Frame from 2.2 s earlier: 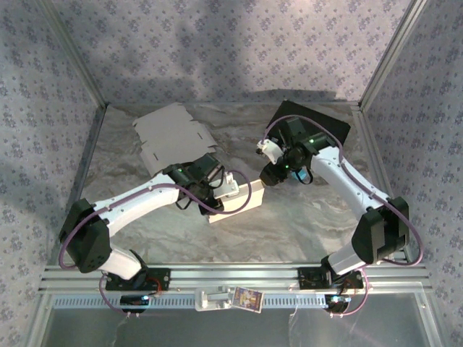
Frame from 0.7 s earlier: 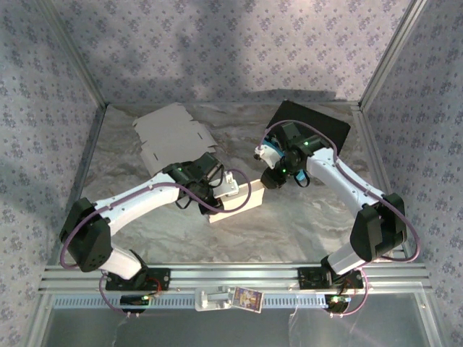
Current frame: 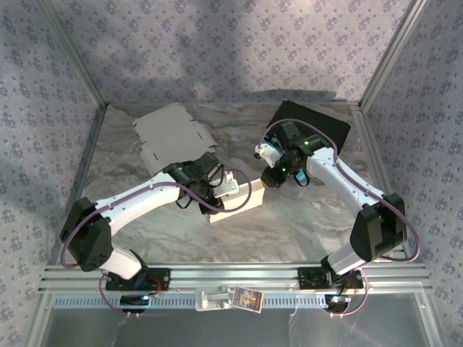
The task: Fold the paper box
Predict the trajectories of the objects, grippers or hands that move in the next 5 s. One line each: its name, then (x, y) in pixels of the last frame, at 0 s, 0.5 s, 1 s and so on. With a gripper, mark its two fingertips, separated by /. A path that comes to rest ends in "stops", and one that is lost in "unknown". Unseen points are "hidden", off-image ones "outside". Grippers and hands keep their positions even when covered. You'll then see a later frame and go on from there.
robot's left gripper: (217, 200)/(220, 208) (217, 200)/(220, 208) (216, 198)/(220, 206) (215, 195)/(220, 204) (206, 182)/(217, 194) (191, 189)/(201, 194) (193, 193)/(200, 197) (197, 195)/(199, 196) stops

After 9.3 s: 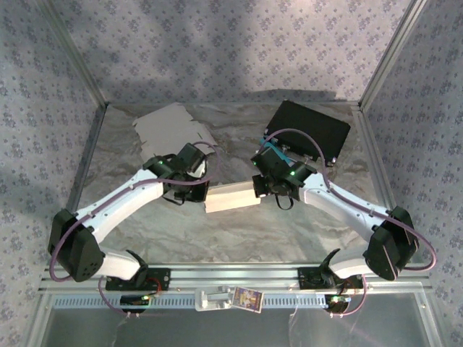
robot's left gripper: (203, 198)/(203, 198) (204, 197)/(204, 197) (205, 197)/(205, 197) (205, 196)/(205, 196) (199, 195)/(209, 194) (201, 195)/(210, 191) (202, 194)/(209, 189) (203, 197)/(209, 193) stops
robot's right gripper: (261, 184)/(262, 184) (259, 184)/(268, 183) (262, 177)/(271, 191) (262, 182)/(266, 194) (263, 184)/(266, 193) (263, 185)/(266, 194) (263, 186)/(266, 194) (263, 186)/(266, 194) (264, 186)/(268, 194) (267, 186)/(271, 194) (268, 191)/(272, 198)

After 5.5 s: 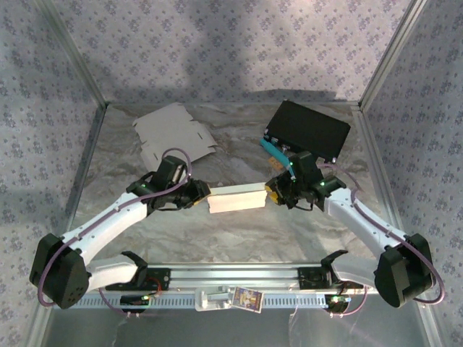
folded white paper box: (237, 197) (237, 197) (237, 197) (237, 197) (237, 197) (238, 197) (246, 199) (257, 202) (261, 203) (284, 204) (313, 200)
robot's left gripper: (202, 197)/(208, 193) (197, 198)/(202, 193) (198, 197)/(204, 191) (202, 197)/(207, 192) (205, 196)/(207, 193) (206, 198)/(207, 197) (217, 202)/(218, 201) (218, 217)/(224, 215) (223, 203)/(231, 200) (256, 203)/(260, 201) (281, 195)/(288, 193)
robot's right gripper: (268, 190)/(271, 196) (268, 190)/(271, 196) (267, 190)/(271, 196) (267, 190)/(270, 196) (267, 190)/(270, 196) (267, 190)/(270, 196) (277, 195)/(280, 199) (292, 228)/(297, 233) (290, 196)/(297, 203) (299, 187)/(305, 194) (302, 186)/(309, 194)

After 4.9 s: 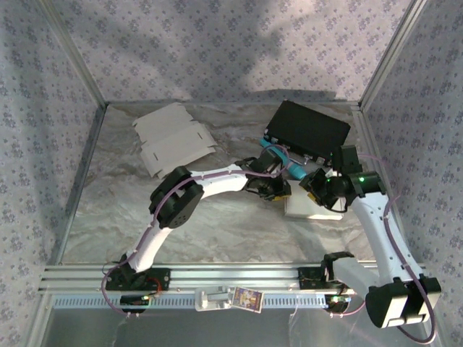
flat white cardboard box blank: (174, 140) (174, 140) (174, 140) (174, 139) (173, 138) (184, 133) (220, 149) (238, 176) (237, 184) stops
robot's left gripper: (282, 197)/(288, 195) (226, 172)/(234, 168) (142, 200)/(150, 194) (129, 218)/(137, 213) (130, 220)/(138, 215) (132, 215)/(141, 211) (144, 188)/(154, 186) (161, 181)/(171, 179) (172, 185)/(182, 177) (190, 160)/(198, 148) (200, 161)/(208, 150)
robot's right gripper: (302, 187)/(309, 194) (255, 176)/(264, 182) (201, 161)/(209, 168) (187, 158)/(193, 166) (185, 159)/(186, 161) (188, 146)/(189, 146) (223, 147)/(223, 147) (242, 147)/(242, 147) (230, 147)/(230, 148) stops

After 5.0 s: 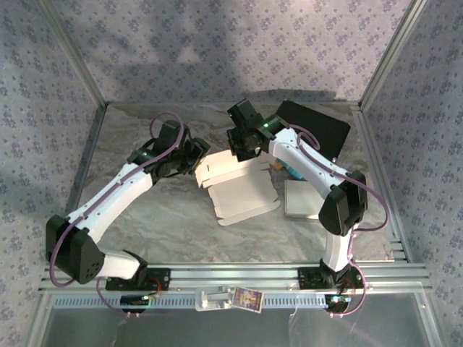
flat white cardboard box blank: (237, 184) (240, 183) (239, 180) (238, 177) (236, 173) (234, 176) (229, 181) (228, 183) (229, 183) (229, 179) (230, 179)
robot's left gripper: (200, 161)/(208, 150) (210, 158)/(218, 147) (177, 171)/(180, 165) (193, 174)/(194, 170) (204, 170)/(204, 166) (203, 177)/(205, 170) (173, 201)/(179, 193) (169, 194)/(175, 190) (185, 189)/(192, 189) (188, 187)/(196, 188) (189, 188)/(196, 188)
robot's right gripper: (233, 149)/(233, 149) (235, 148)/(235, 148) (244, 144)/(244, 144) (246, 139)/(246, 139) (246, 137)/(246, 138) (244, 135)/(244, 135) (219, 146)/(220, 146) (215, 153)/(215, 153) (213, 153)/(213, 153) (211, 153)/(211, 153) (211, 157)/(211, 157)

